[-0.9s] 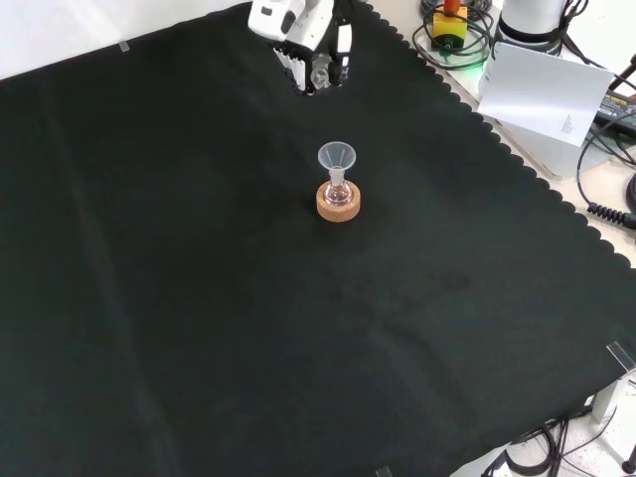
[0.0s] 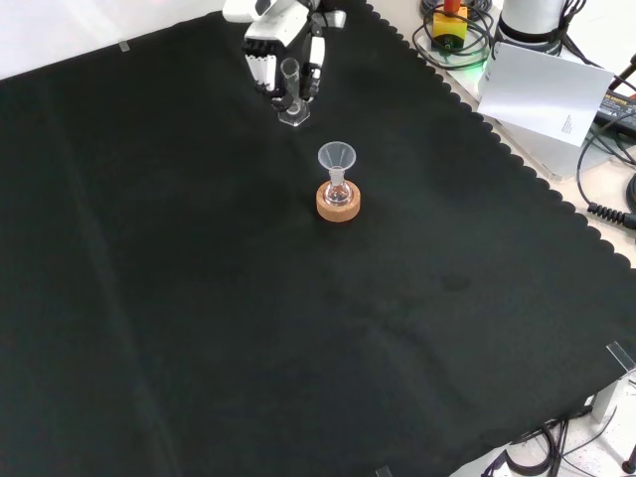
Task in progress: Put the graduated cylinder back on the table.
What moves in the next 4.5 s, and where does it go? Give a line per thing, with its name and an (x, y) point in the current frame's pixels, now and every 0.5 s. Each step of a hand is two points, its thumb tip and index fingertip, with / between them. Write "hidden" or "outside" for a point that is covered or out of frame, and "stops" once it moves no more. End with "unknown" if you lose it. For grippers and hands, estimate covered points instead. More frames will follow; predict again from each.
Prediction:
clear graduated cylinder: (292, 92) (267, 108) (248, 125) (239, 138) (232, 141) (224, 145) stops
white five-fingered robot hand: (307, 95)/(281, 104) (281, 111)/(253, 117) (261, 128)/(235, 133) (251, 142)/(226, 146) (246, 145)/(217, 148) (240, 149)/(209, 151) (239, 148)/(198, 150) (243, 142)/(181, 140) (242, 123)/(165, 117) (246, 84)/(164, 70)

